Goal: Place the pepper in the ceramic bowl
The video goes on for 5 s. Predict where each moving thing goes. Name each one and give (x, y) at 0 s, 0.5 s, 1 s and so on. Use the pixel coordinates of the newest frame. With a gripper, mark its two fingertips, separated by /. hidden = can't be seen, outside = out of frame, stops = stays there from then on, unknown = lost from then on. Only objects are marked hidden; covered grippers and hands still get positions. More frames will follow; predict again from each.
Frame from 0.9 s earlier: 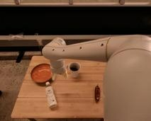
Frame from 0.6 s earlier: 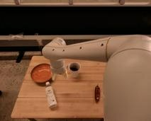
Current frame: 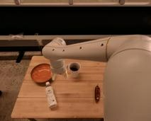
dark red pepper: (97, 94) (97, 94) (97, 94) (97, 94) (97, 94) (97, 94) (98, 94) (97, 94) (93, 90) (84, 84) (73, 78)
robot's right gripper: (53, 80)/(68, 78) (53, 80)/(68, 78) (53, 79)/(68, 78) (64, 80)/(79, 79) (83, 82)/(97, 83) (93, 87)/(106, 90) (93, 91)/(106, 94) (95, 93)/(101, 94) (94, 89)/(95, 89) (83, 82)/(84, 82) (72, 76)/(73, 76)

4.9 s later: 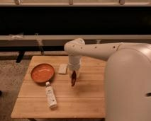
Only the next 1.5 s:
dark red pepper: (74, 78) (68, 76) (62, 71) (53, 67)
robot's right gripper: (73, 77)/(74, 76) (67, 75)/(68, 75) (61, 71)/(62, 70) (49, 67)/(55, 65)

